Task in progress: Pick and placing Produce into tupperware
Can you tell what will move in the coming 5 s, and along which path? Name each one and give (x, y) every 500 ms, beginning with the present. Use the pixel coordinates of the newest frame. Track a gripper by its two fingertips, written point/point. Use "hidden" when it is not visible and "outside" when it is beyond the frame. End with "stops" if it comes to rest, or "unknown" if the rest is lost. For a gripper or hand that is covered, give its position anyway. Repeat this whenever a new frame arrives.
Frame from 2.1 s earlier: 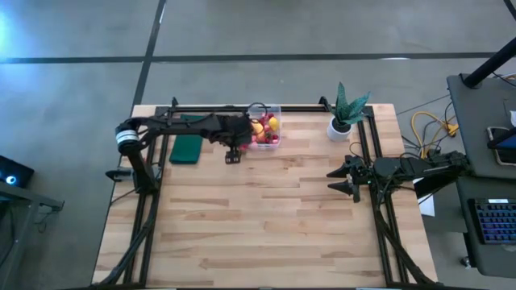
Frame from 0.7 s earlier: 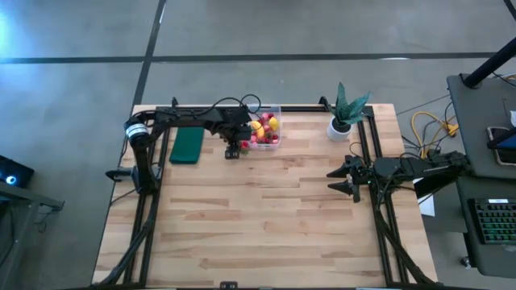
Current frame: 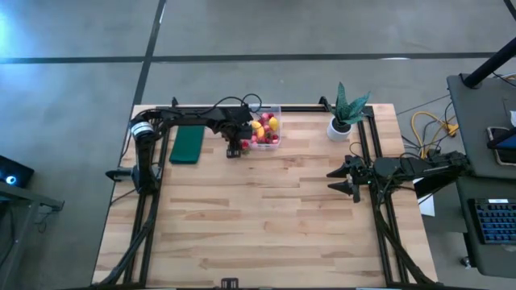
robot's left gripper: (240, 139)/(240, 147) (240, 140)/(240, 146) (244, 132)/(244, 137) (263, 118)/(265, 125) (243, 121)/(248, 131) (237, 139)/(247, 144) (239, 133)/(250, 137) (242, 138)/(252, 143) (247, 140)/(253, 142) stops

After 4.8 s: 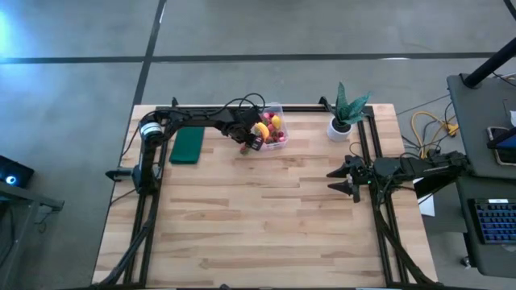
dark strawberry with green leaves: (244, 151) (244, 151) (244, 151) (244, 151) (244, 151) (244, 151) (244, 151) (244, 151) (255, 143) (266, 136) (270, 139)
robot's left gripper: (247, 140)/(252, 142) (247, 140)/(250, 142) (250, 131)/(253, 133) (267, 113)/(272, 118) (243, 137)/(246, 146) (239, 140)/(248, 144) (241, 145)/(249, 148) (240, 148)/(249, 150) (242, 149)/(247, 151) (267, 116)/(272, 120) (268, 110)/(276, 120)

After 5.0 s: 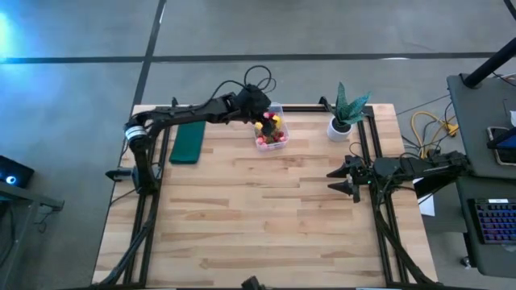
robot's left gripper: (268, 110)/(276, 120) (243, 120)/(249, 134) (239, 151)/(241, 166) (219, 151)/(220, 167) (206, 157)/(207, 171) (206, 162)/(206, 175) (207, 163)/(207, 176) stops

